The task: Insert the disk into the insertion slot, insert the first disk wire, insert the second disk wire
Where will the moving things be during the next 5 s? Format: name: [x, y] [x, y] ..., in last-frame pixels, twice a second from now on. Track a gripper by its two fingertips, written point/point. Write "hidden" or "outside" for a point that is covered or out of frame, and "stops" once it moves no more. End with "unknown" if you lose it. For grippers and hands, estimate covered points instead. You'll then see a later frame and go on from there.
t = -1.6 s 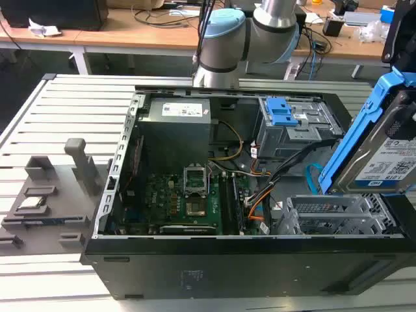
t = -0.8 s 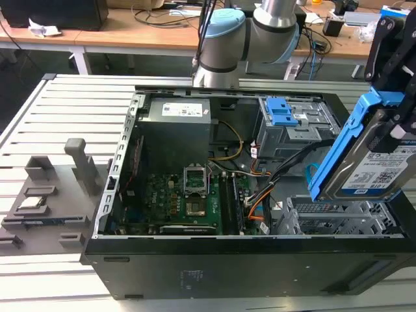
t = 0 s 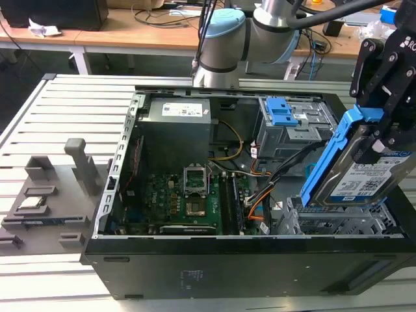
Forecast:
hard disk in blue caddy: [361, 159] [358, 162] [355, 164] [352, 166] [349, 169] [347, 172] [344, 176] [341, 181] [338, 184] [336, 188] [327, 204]
black Robotiq gripper: [363, 160]/[361, 150] [360, 162]/[357, 152] [356, 165]/[354, 155] [352, 167]/[350, 157] [349, 170]/[347, 160] [346, 174]/[344, 164] [342, 179]/[340, 169] [338, 184]/[336, 174] [335, 188]/[333, 178] [332, 192]/[330, 183] [333, 194]/[326, 177]

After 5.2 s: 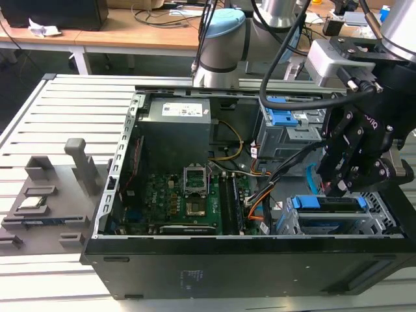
black Robotiq gripper: [333, 194]/[324, 174] [330, 189]/[325, 178] [332, 185]/[329, 180] [341, 185]/[339, 180] [349, 181]/[346, 176] [349, 172]/[346, 167] [342, 168]/[340, 163] [341, 167]/[339, 162] [341, 169]/[338, 161] [341, 175]/[336, 160] [340, 176]/[335, 161]

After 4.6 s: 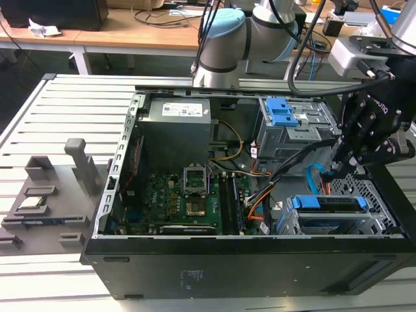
red and orange power cable: [331, 181] [331, 181] [331, 181] [331, 181] [331, 181] [331, 182] [332, 184] [333, 186] [335, 188] stops
black Robotiq gripper: [341, 176]/[335, 159] [340, 176]/[335, 162] [339, 176]/[335, 165] [339, 177]/[335, 167] [338, 177]/[335, 170] [339, 180]/[337, 174] [341, 185]/[338, 179] [343, 190]/[340, 184] [345, 195]/[343, 190] [345, 198]/[343, 193] [345, 200]/[342, 195]

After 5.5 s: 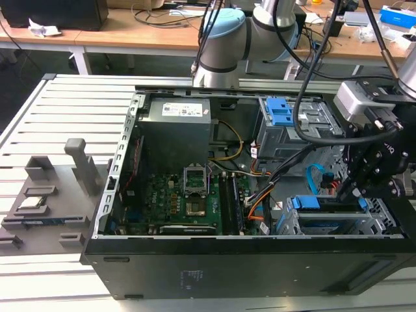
black Robotiq gripper: [344, 201]/[342, 196] [348, 200]/[345, 192] [351, 198]/[347, 189] [354, 196]/[350, 185] [357, 194]/[352, 181] [361, 181]/[359, 176] [367, 173]/[363, 167] [368, 175]/[362, 164] [366, 178]/[359, 164] [358, 179]/[352, 167] [347, 180]/[342, 168]

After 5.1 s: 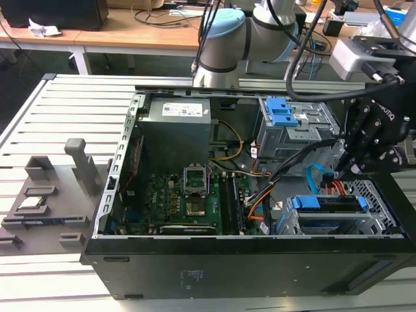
black Robotiq gripper: [345, 180]/[340, 168] [332, 183]/[328, 170] [324, 186]/[320, 173] [325, 188]/[321, 178] [326, 190]/[322, 182] [326, 192]/[324, 187] [329, 196]/[326, 190] [330, 198]/[328, 193] [331, 201]/[328, 196] [332, 200]/[329, 193] [335, 199]/[331, 186]

